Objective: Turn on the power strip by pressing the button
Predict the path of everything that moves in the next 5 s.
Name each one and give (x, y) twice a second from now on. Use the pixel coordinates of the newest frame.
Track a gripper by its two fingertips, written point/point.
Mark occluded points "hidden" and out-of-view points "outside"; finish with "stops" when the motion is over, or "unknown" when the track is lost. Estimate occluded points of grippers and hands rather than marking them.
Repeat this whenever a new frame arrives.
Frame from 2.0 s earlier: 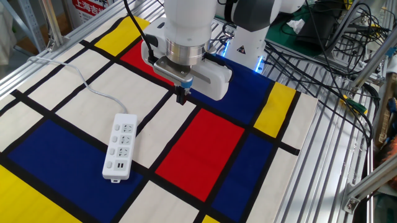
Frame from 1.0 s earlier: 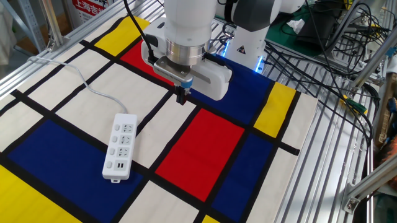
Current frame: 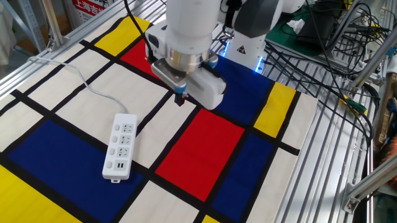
gripper: (178, 103)/(178, 103) (174, 106)/(174, 106) (172, 108)/(172, 108) (163, 114)/(163, 114) (163, 114)/(163, 114) (164, 114)/(164, 114) (164, 115)/(164, 115) (164, 114)/(164, 114) (164, 114)/(164, 114) (164, 114)/(164, 114) (161, 116)/(161, 116)

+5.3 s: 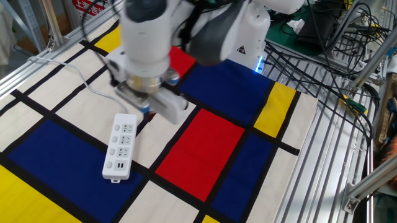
gripper: (150, 118)/(150, 118) (143, 132)/(143, 132) (136, 136)/(136, 136) (132, 138)/(132, 138) (131, 140)/(131, 140) (131, 139)/(131, 139) (131, 139)/(131, 139) (126, 141)/(126, 141) (115, 142)/(115, 142) (115, 146)/(115, 146) (112, 152)/(112, 152)

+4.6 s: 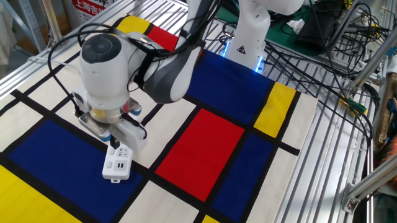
gripper: (115, 146)/(115, 146) (112, 152)/(112, 152) (109, 157)/(109, 157) (107, 160)/(107, 160) stops

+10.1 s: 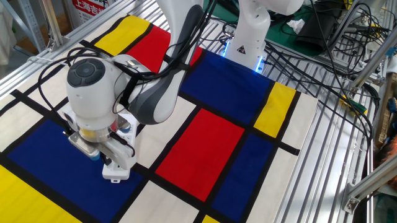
gripper: (107, 163)/(107, 163) (108, 166)/(108, 166) (106, 169)/(106, 169) (110, 161)/(110, 161) (114, 158)/(114, 158) (112, 156)/(112, 156) (103, 154)/(103, 154) stops

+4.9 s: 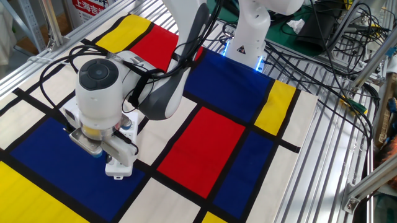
gripper: (102, 156)/(102, 156) (102, 156)/(102, 156) (102, 156)/(102, 156) (102, 156)/(102, 156) (90, 148)/(112, 164) (88, 147)/(110, 162) (88, 147)/(111, 162) (89, 147)/(111, 162) (88, 145)/(111, 161) (87, 143)/(109, 158) (87, 142)/(109, 158)

